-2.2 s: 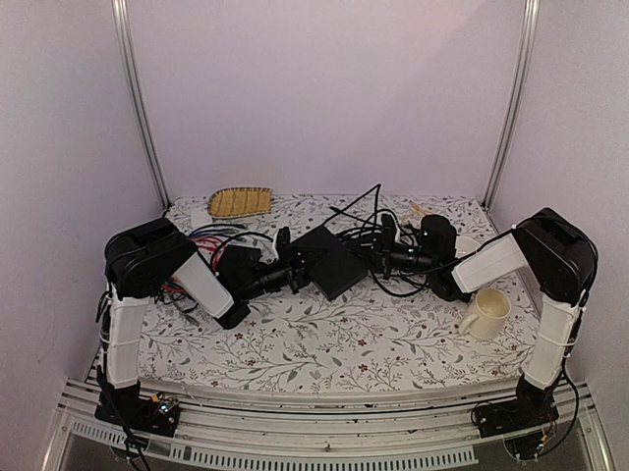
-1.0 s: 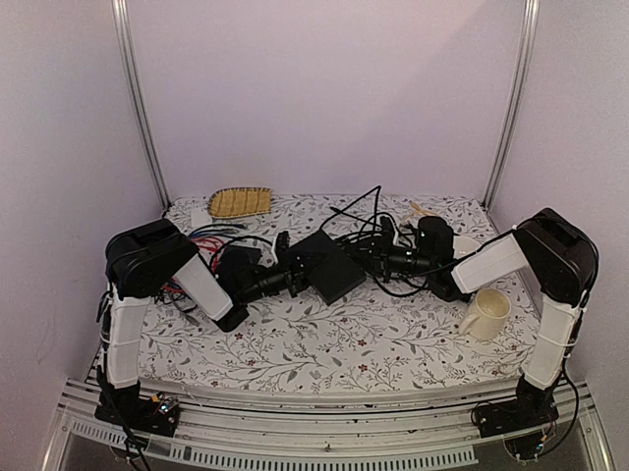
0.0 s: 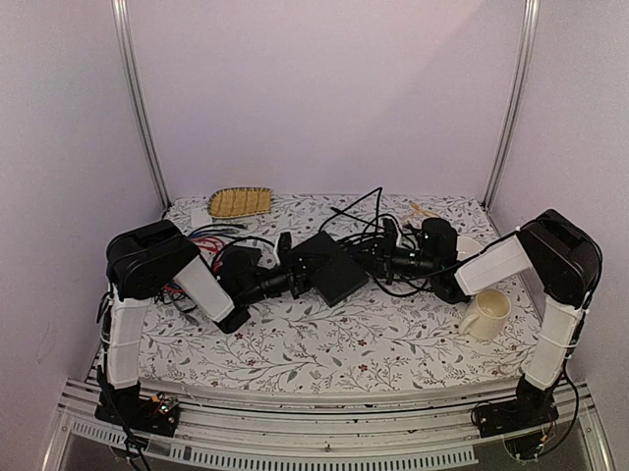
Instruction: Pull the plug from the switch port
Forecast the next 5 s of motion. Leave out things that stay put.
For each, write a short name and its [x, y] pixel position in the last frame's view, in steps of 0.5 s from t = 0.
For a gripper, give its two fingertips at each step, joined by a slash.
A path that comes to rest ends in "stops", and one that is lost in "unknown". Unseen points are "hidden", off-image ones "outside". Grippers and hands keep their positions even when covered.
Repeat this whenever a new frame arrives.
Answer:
robot's right gripper: [352, 250]/[353, 254] [353, 250]/[353, 253] [354, 250]/[355, 254] [354, 251]/[355, 255] [381, 229]/[382, 234] [382, 231]/[384, 238] [365, 244]/[367, 252] [357, 253]/[359, 261] [352, 246]/[355, 255] [350, 249]/[353, 259] [349, 250]/[352, 260]

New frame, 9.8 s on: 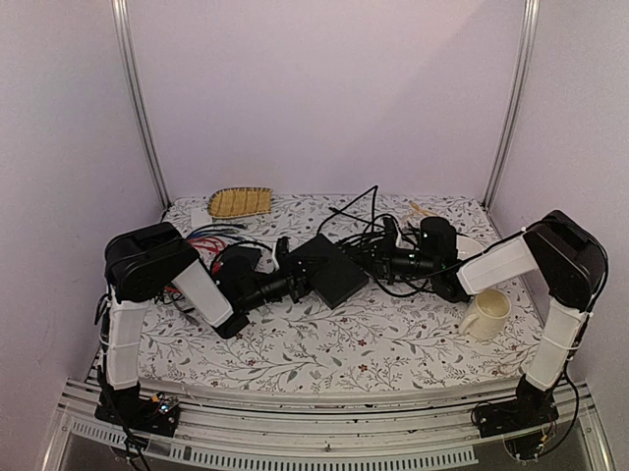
black network switch: [327, 271] [328, 271] [329, 272] [332, 263] [333, 259] [333, 258] [333, 259] [329, 256] [320, 247] [312, 243] [312, 232]
black ethernet cable: [389, 264] [391, 266] [392, 267] [392, 263] [391, 261] [391, 260] [391, 260] [390, 255] [387, 245] stops
black ethernet cable: [365, 223] [366, 224] [367, 225] [368, 219] [367, 216] [367, 216] [366, 216] [366, 215] [364, 210] [361, 209] [367, 210]
robot's left gripper: [327, 266]/[327, 260] [327, 264]/[327, 258] [329, 267]/[328, 261] [331, 256]/[330, 250] [331, 253]/[330, 246] [331, 253]/[330, 246] [331, 254]/[330, 248] [330, 254]/[329, 248] [316, 239]/[314, 232] [311, 240]/[310, 234] [313, 223]/[311, 217]
robot's right gripper: [350, 253]/[352, 256] [354, 251]/[355, 254] [356, 253]/[357, 256] [358, 241]/[358, 244] [357, 236]/[358, 239] [358, 235]/[358, 239] [357, 237]/[358, 240] [356, 237]/[357, 241] [385, 216]/[385, 219] [384, 215]/[385, 218] [389, 230]/[390, 233]

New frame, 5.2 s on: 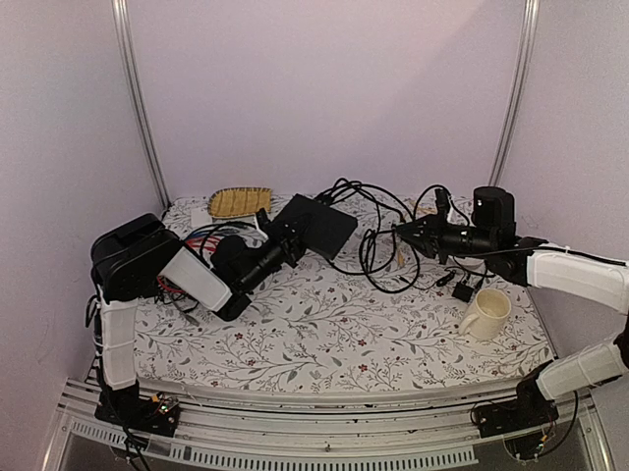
black network switch: [313, 227] [300, 223] [298, 222] [300, 224] [310, 228] [319, 239] [323, 239] [332, 242] [339, 247] [343, 249] [346, 248]
black ethernet cable: [384, 245] [385, 241] [399, 239] [411, 241] [409, 254] stops
black ethernet cable: [371, 211] [367, 214] [366, 214] [369, 217] [378, 224] [385, 231] [387, 232] [390, 234] [393, 237] stops
robot's left gripper: [313, 221]/[311, 215] [299, 219]/[297, 212] [299, 213]/[297, 206] [295, 217]/[294, 210] [312, 225]/[310, 218] [321, 235]/[320, 229] [324, 233]/[322, 227] [332, 236]/[331, 230] [341, 243]/[340, 237] [346, 246]/[345, 240] [348, 244]/[347, 238]
robot's right gripper: [398, 230]/[400, 233] [430, 212]/[432, 215] [461, 208]/[463, 211] [483, 212]/[485, 216] [457, 231]/[464, 240] [457, 221]/[466, 235] [473, 215]/[484, 229] [443, 210]/[451, 221] [398, 235]/[404, 245] [378, 235]/[383, 246] [370, 227]/[374, 238]

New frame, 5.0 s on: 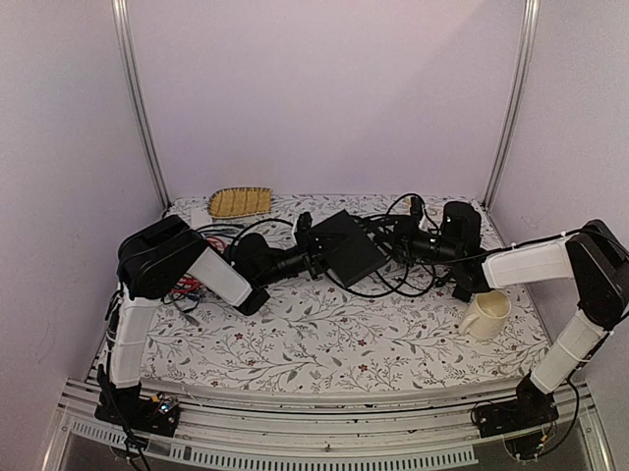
robot's left gripper: [348, 244]/[347, 238] [349, 245]/[348, 239] [350, 244]/[348, 238] [350, 244]/[348, 238] [349, 243]/[348, 237] [349, 242]/[347, 235] [347, 242]/[346, 236] [347, 246]/[345, 239] [339, 248]/[338, 242] [334, 246]/[334, 240] [334, 245]/[333, 239]
robot's right gripper: [370, 227]/[374, 238] [366, 224]/[369, 236] [364, 227]/[367, 235] [364, 224]/[367, 234] [365, 226]/[367, 232] [365, 226]/[365, 229] [366, 226]/[368, 228] [369, 228]/[370, 230] [398, 212]/[399, 215] [402, 227]/[406, 236] [412, 249]/[421, 263]

